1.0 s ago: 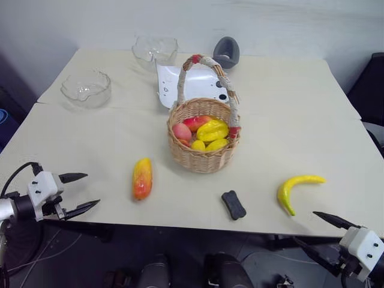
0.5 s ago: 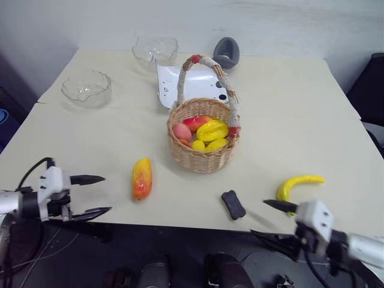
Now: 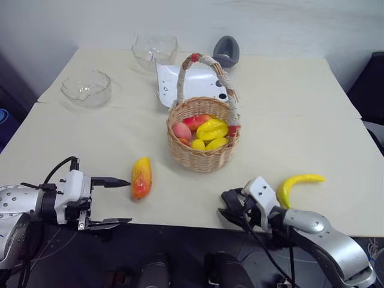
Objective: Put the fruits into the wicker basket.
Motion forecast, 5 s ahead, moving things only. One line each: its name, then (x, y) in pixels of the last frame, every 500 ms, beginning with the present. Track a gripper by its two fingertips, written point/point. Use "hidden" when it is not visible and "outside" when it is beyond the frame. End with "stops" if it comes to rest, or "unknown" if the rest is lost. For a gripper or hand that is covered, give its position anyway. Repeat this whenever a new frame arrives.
dark gray bone-shaped eraser: (233, 205) (250, 190) (347, 159) (333, 163) (333, 163) (333, 163) (335, 165) (339, 167) (333, 163) stops
yellow-red mango: (142, 179) (140, 179) (136, 180) (133, 182) (133, 182) (134, 181) (137, 180) (170, 122) (195, 128) (193, 133) (194, 133)
yellow banana: (293, 187) (292, 185) (288, 181) (284, 180) (284, 180) (285, 181) (287, 182) (290, 183) (285, 181) stops
wicker basket: (203, 129) (201, 128) (196, 128) (193, 128) (193, 128) (194, 128) (196, 128) (199, 129) (194, 128) stops
left gripper: (131, 184)/(133, 219) (146, 177)/(148, 212) (155, 156)/(161, 188) (105, 153)/(120, 175) (104, 171)/(117, 182) (130, 182)/(139, 183) (137, 179)/(146, 183) (166, 113)/(177, 130) (175, 108)/(187, 131) (137, 154)/(142, 182) (146, 156)/(151, 186)
right gripper: (230, 191)/(217, 209) (243, 178)/(235, 184) (337, 151)/(333, 155) (327, 133)/(306, 153) (266, 154)/(254, 185) (236, 164)/(227, 200) (251, 160)/(237, 193) (276, 146)/(251, 173) (296, 156)/(265, 176) (330, 221)/(301, 233) (296, 186)/(270, 187)

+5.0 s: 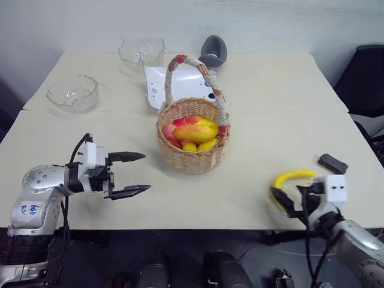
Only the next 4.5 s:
yellow-red mango: (194, 133) (193, 133) (193, 133) (196, 132) (192, 131) (193, 131) (191, 131) (222, 123) (260, 114) (278, 124)
yellow banana: (285, 181) (284, 179) (240, 219) (173, 128) (170, 128) (170, 127) (169, 127) (200, 116) (238, 104) (260, 113)
wicker basket: (193, 130) (191, 130) (191, 130) (194, 128) (190, 127) (191, 127) (189, 127) (222, 118) (263, 106) (278, 118)
left gripper: (146, 156)/(151, 186) (143, 151)/(150, 181) (140, 148)/(147, 178) (127, 139)/(139, 164) (128, 140)/(142, 162) (129, 136)/(142, 158) (131, 139)/(143, 161) (137, 138)/(148, 160) (143, 137)/(153, 160) (148, 134)/(157, 158)
right gripper: (296, 186)/(270, 187) (282, 184)/(267, 187) (254, 227)/(248, 243) (184, 141)/(173, 152) (180, 128)/(164, 150) (248, 151)/(238, 173) (218, 109)/(199, 130) (248, 106)/(236, 118) (289, 106)/(283, 110) (311, 118)/(290, 124)

